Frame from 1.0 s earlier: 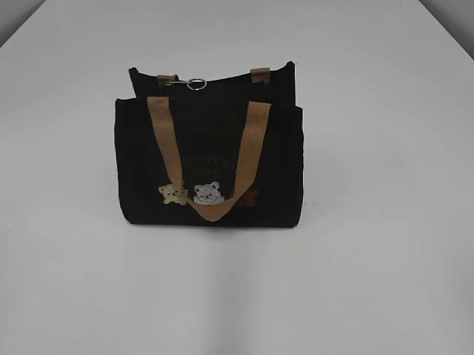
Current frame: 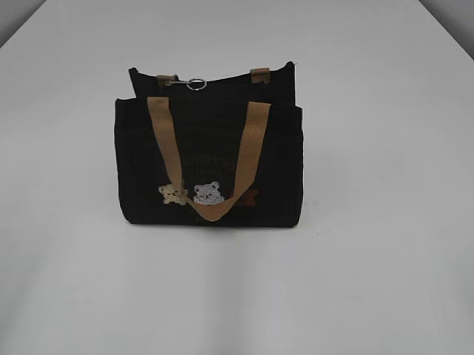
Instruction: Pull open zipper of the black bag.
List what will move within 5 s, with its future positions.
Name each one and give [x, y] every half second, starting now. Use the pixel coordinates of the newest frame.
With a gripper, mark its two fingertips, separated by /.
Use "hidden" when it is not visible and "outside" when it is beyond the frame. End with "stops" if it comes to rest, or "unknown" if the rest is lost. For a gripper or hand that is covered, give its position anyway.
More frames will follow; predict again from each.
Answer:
metal zipper pull with ring: [187, 84] [187, 84] [187, 84] [188, 84] [193, 85] [196, 86] [196, 86] [197, 87] [198, 87] [263, 79] [275, 93]
robot's left gripper: outside [41, 84]/[59, 88] [98, 112]/[114, 129] [120, 125]/[133, 143] [148, 140]/[151, 144] [148, 140]/[150, 144] [147, 140]/[150, 144] [147, 140]/[149, 144] [147, 140]/[149, 144] [147, 140]/[149, 144] [84, 101]/[111, 104]
robot's right gripper: outside outside outside outside outside [324, 1]/[342, 7] [219, 24]/[236, 32] [201, 58]/[218, 64] [195, 85]/[198, 85] [298, 62]/[298, 62] [336, 68]/[357, 70]

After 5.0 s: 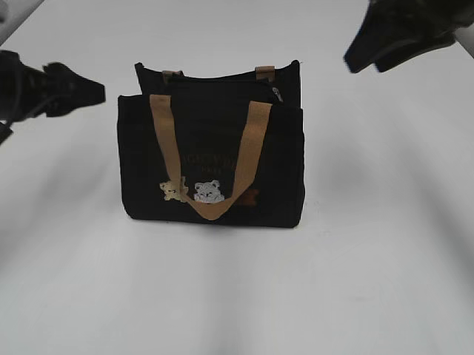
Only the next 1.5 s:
robot's left gripper: [75, 93]/[103, 95] outside/[15, 107] outside outside
robot's right gripper: [350, 63]/[372, 65] outside outside outside

